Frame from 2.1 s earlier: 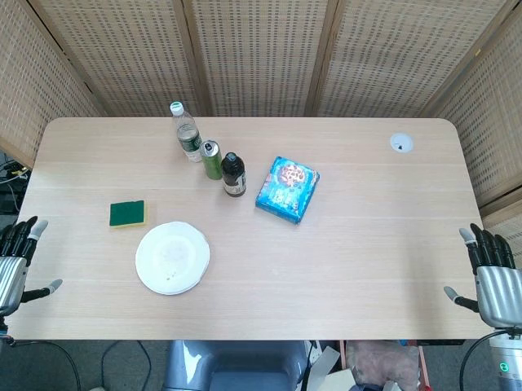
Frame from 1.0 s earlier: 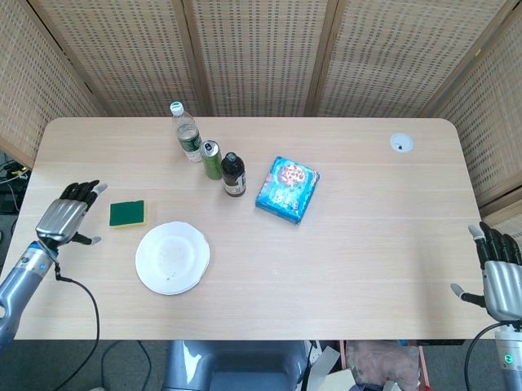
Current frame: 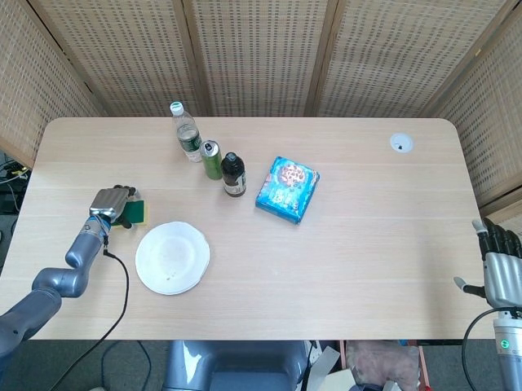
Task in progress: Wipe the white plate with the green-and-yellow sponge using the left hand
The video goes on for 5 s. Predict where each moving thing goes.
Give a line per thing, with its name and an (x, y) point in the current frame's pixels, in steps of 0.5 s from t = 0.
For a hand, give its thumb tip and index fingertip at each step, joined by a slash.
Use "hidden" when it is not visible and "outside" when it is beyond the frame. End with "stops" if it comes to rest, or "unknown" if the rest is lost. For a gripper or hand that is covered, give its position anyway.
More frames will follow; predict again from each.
green-and-yellow sponge: (128, 213) (129, 214) (141, 225) (163, 256) (176, 270) (184, 273) (188, 265) (189, 268) (184, 263) stops
left robot hand: (131, 226)/(139, 196) (136, 224)/(139, 196) (145, 237)/(152, 208) (163, 271)/(176, 241) (175, 286)/(189, 255) (183, 288)/(197, 258) (187, 280)/(199, 250) (188, 283)/(200, 253) (184, 278)/(195, 248) stops

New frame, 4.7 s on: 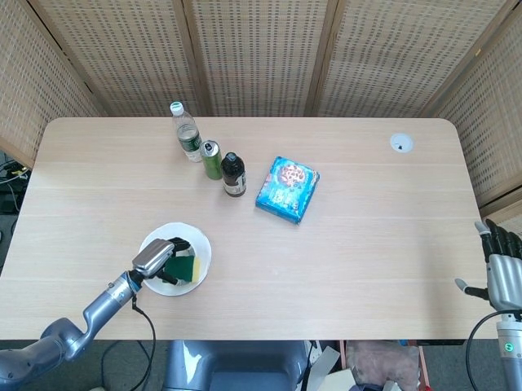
green-and-yellow sponge: (181, 268) (181, 262) (168, 265) (165, 265) (161, 271) (162, 273) (166, 266) (165, 271) (168, 270) stops
left robot hand: (181, 283)/(193, 253) (181, 279)/(193, 248) (165, 280)/(183, 252) (161, 280)/(181, 253) (156, 284)/(178, 258) (156, 286)/(179, 260) (161, 280)/(184, 253) (159, 284)/(183, 260) (162, 283)/(186, 258) stops

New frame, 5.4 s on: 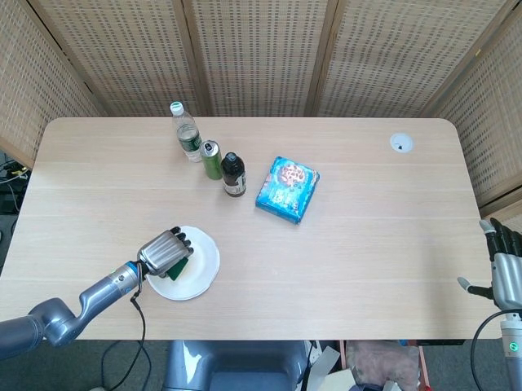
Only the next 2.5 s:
green-and-yellow sponge: (172, 264) (173, 270) (165, 259) (142, 237) (130, 229) (135, 225)
left robot hand: (166, 277)/(192, 253) (168, 282)/(194, 258) (160, 272)/(185, 247) (139, 251)/(160, 223) (126, 247)/(142, 211) (127, 248)/(143, 200)

